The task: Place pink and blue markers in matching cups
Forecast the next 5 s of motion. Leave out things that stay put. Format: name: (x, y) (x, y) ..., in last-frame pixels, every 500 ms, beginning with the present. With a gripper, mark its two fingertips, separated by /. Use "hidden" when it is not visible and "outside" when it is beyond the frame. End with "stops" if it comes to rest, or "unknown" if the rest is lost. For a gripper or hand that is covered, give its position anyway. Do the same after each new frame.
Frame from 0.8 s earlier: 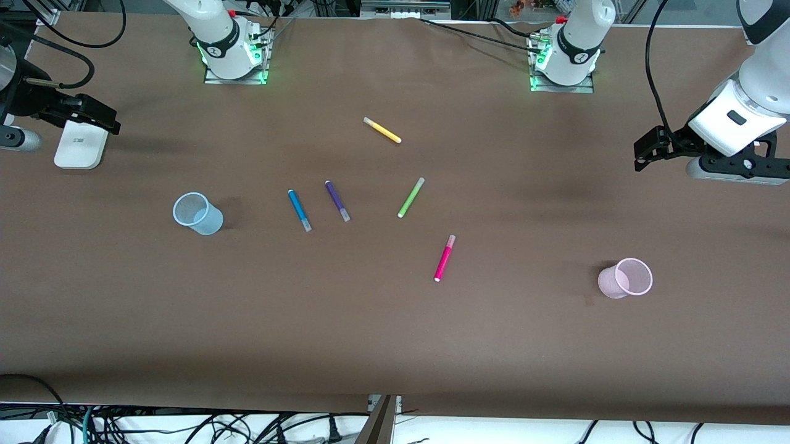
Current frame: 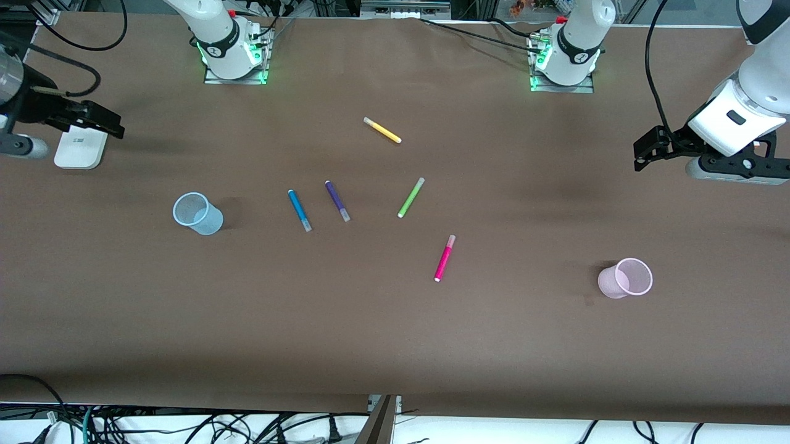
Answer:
blue marker: (299, 210) (299, 210) (299, 210) (299, 210) (299, 210) hidden hidden hidden hidden (207, 214) (194, 209)
pink marker: (444, 258) (444, 258) (444, 258) (444, 258) (444, 258) (444, 258) (443, 258) (441, 258) (471, 256) (534, 253) (612, 255)
robot's left gripper: (637, 166)/(687, 171) (631, 165)/(680, 170) (606, 166)/(653, 173) (539, 198)/(579, 211) (465, 226)/(497, 243) (438, 234)/(467, 251) (445, 238)/(462, 249) (448, 241)/(454, 244) (465, 234)/(470, 237) (553, 221)/(560, 224) (636, 226)/(642, 230)
robot's right gripper: (71, 128)/(120, 134) (134, 159)/(180, 160) (206, 196)/(246, 191) (258, 217)/(294, 209) (281, 227)/(313, 218) (289, 227)/(316, 220) (301, 225)/(307, 223) (277, 224)/(283, 221) (234, 215)/(238, 210) (206, 216)/(208, 210) (205, 211)/(205, 205)

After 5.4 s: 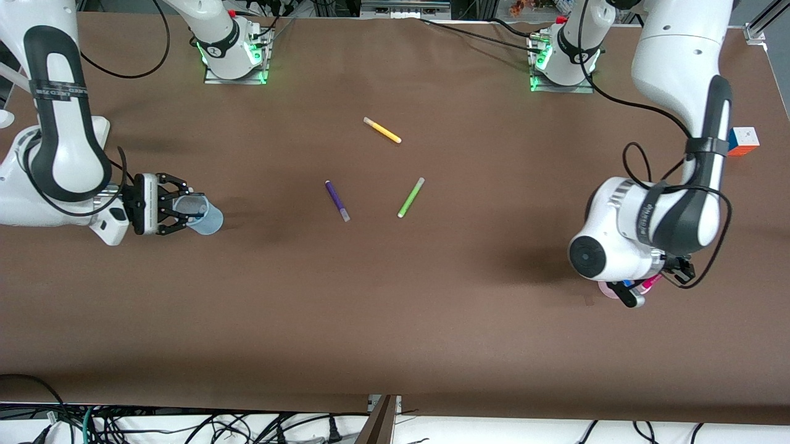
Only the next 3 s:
robot's left gripper: (681, 251)/(687, 257) (668, 250)/(673, 256) (655, 245)/(673, 264) (628, 227)/(666, 253) (618, 182)/(665, 197) (653, 171)/(701, 167) (650, 157)/(698, 156)
robot's right gripper: (202, 214)/(202, 196) (158, 222)/(174, 190) (143, 196)/(178, 185) (112, 169)/(156, 168) (67, 131)/(117, 132) (78, 127)/(127, 130) (74, 129)/(123, 132)

